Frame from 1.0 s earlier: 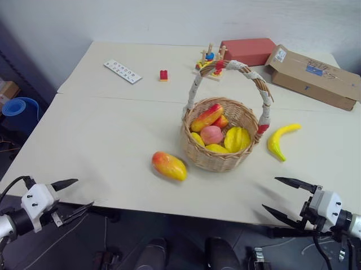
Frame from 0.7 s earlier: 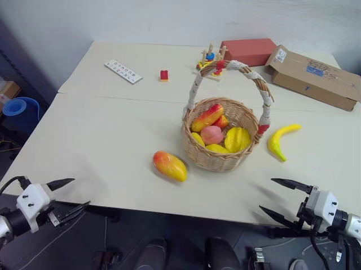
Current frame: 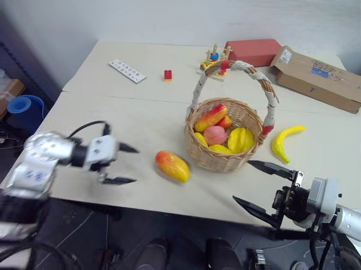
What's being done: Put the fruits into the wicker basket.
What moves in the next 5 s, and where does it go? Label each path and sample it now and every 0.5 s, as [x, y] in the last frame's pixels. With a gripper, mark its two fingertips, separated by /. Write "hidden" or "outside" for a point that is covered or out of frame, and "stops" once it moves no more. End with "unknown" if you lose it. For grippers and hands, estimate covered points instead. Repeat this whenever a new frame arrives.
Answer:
red and yellow mango: [173, 166] [168, 169] [194, 121] [202, 132] [206, 138] [207, 138] [206, 135] [204, 130] [200, 130] [204, 132] [197, 130]
yellow banana: [283, 141] [273, 137] [280, 140] [276, 138] [272, 135] [275, 132] [257, 99] [234, 66] [212, 91] [222, 109] [213, 107]
wicker basket: [225, 130] [216, 128] [224, 129] [219, 128] [216, 127] [217, 127] [215, 126] [211, 124] [208, 125] [212, 126] [204, 125]
left gripper: [139, 152]/[137, 181] [171, 161]/[163, 179] [186, 114]/[193, 138] [159, 118]/[164, 145] [148, 108]/[153, 139] [166, 94]/[172, 121] [157, 98]/[164, 126] [148, 105]/[156, 131] [141, 107]/[151, 132] [139, 106]/[149, 131] [135, 119]/[144, 142]
right gripper: [247, 161]/[232, 196] [256, 169]/[240, 200] [290, 163]/[266, 182] [322, 172]/[294, 184] [325, 149]/[298, 158] [264, 124]/[257, 128] [250, 109]/[244, 116] [235, 81]/[230, 90] [220, 93]/[218, 106] [267, 59]/[256, 79] [281, 116]/[265, 141]

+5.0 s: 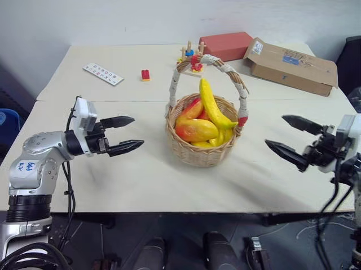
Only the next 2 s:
red and yellow mango: [197, 130] [230, 118] [269, 104] [283, 101] [285, 102]
yellow banana: [213, 107] [251, 99] [295, 89] [310, 89] [310, 92]
wicker basket: [204, 125] [239, 115] [280, 103] [294, 103] [296, 103]
left gripper: [135, 119]/[144, 142] [141, 119]/[150, 141] [145, 117]/[154, 140] [140, 125]/[150, 147] [125, 146]/[135, 168]
right gripper: [281, 116]/[265, 141] [301, 99]/[286, 114] [328, 91]/[319, 97] [342, 100]/[329, 106] [358, 125]/[329, 140]

